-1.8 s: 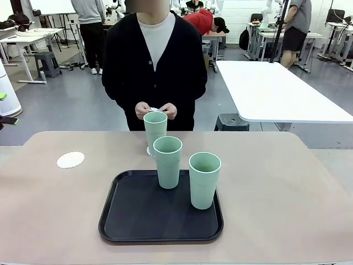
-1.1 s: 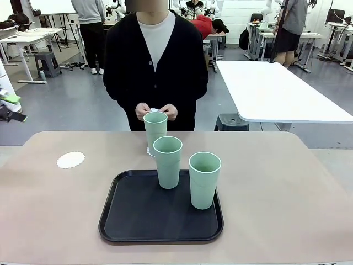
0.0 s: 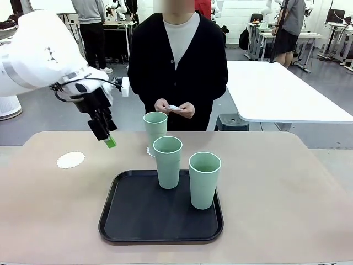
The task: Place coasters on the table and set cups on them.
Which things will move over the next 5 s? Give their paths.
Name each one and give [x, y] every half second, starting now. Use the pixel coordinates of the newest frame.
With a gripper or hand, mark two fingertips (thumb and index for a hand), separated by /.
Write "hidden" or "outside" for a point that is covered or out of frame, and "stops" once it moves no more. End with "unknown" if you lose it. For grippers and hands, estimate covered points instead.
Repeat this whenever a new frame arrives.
white scalloped paper coaster: [173, 108] [170, 106] [168, 105] [166, 105] [166, 105] [166, 105] [165, 105] [165, 105] [165, 104] [166, 103] [168, 102]
hand on the left: [168, 106]/[169, 110] [166, 104]/[167, 108] [164, 103]/[165, 107] [162, 103]/[164, 107] [158, 109]/[158, 114] [152, 117]/[151, 122] [147, 125]/[144, 130] outside outside outside outside
hand on the right: [179, 108]/[174, 111] [172, 106]/[170, 109] [168, 104]/[167, 108] [167, 104]/[166, 108] [167, 104]/[166, 108] [168, 104]/[165, 108] [168, 104]/[165, 108] [167, 104]/[164, 108] [167, 104]/[164, 107] [169, 102]/[165, 106] [170, 102]/[167, 106]
robot's left gripper: [115, 148]/[117, 132] [121, 154]/[124, 137] [124, 148]/[130, 133] [118, 146]/[129, 131] [136, 164]/[145, 149] [147, 165]/[153, 148] [147, 165]/[152, 148] [149, 164]/[155, 147] [152, 170]/[157, 154] [155, 172]/[161, 156] [160, 175]/[166, 159]

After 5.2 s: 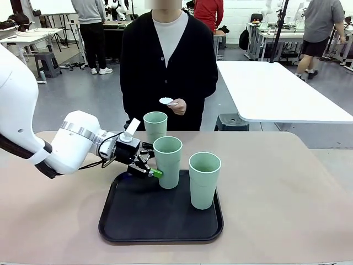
light green cup: [168, 162] [168, 162] [169, 160] [165, 153] [133, 133] [102, 113] [83, 101] [72, 103] [54, 109] [57, 121] [60, 130]
robot's left gripper: [163, 176]/[169, 159] [167, 179]/[174, 162] [176, 173]/[177, 171] [166, 171]/[173, 156] [124, 123]/[130, 110] [87, 116]/[94, 106] [87, 117]/[95, 107] [76, 119]/[86, 107] [55, 124]/[64, 114] [61, 136]/[69, 126] [64, 146]/[72, 134]

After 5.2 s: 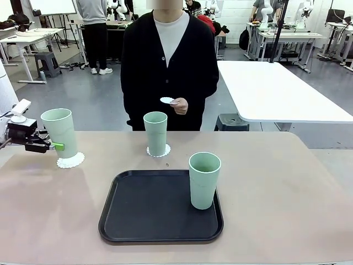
light green cup: [61, 133] [61, 134] [60, 135] [60, 137] [60, 140] [61, 142] stops
robot's left gripper: [64, 147]/[72, 136] [64, 148]/[71, 137] [64, 148]/[71, 136] [63, 152]/[71, 140] [63, 154]/[71, 142] [64, 157]/[72, 144] [63, 157]/[73, 144] [62, 157]/[73, 143] [61, 157]/[72, 143] [56, 159]/[67, 146] [44, 158]/[55, 144]

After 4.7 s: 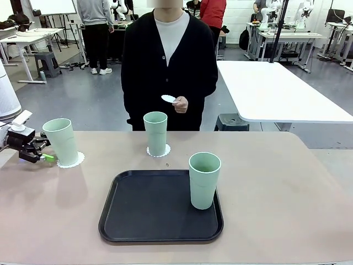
white scalloped paper coaster: [170, 99] [169, 99] [169, 100] [168, 101] [168, 102] [169, 101] [170, 101] [170, 102] [170, 103] [169, 105] [173, 107]
robot's left gripper: [53, 159]/[65, 146] [35, 150]/[46, 135] [17, 124]/[24, 106] outside/[3, 122] outside/[6, 125] outside/[2, 123] outside outside outside outside outside

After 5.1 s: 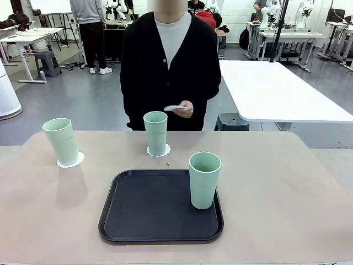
white scalloped paper coaster: [174, 108] [237, 129] [264, 152] [269, 157] stops
hand on the right: [180, 105]/[174, 110] [239, 126]/[245, 127] [265, 151]/[272, 147] outside outside outside outside outside outside outside outside
robot's right gripper: outside outside outside outside outside [335, 121]/[325, 109] [295, 139]/[301, 144] [287, 143]/[302, 152] [289, 126]/[299, 140] [276, 140]/[285, 162] [252, 157]/[261, 178]

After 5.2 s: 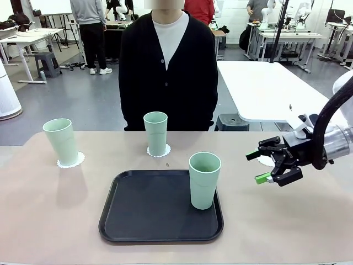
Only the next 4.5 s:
robot's right gripper: [247, 159]/[255, 180] [246, 160]/[255, 180] [245, 162]/[254, 182] [225, 165]/[234, 188] [219, 166]/[229, 188] [219, 172]/[228, 192] [216, 173]/[225, 193] [210, 175]/[219, 195] [205, 172]/[213, 192] [197, 175]/[206, 194]

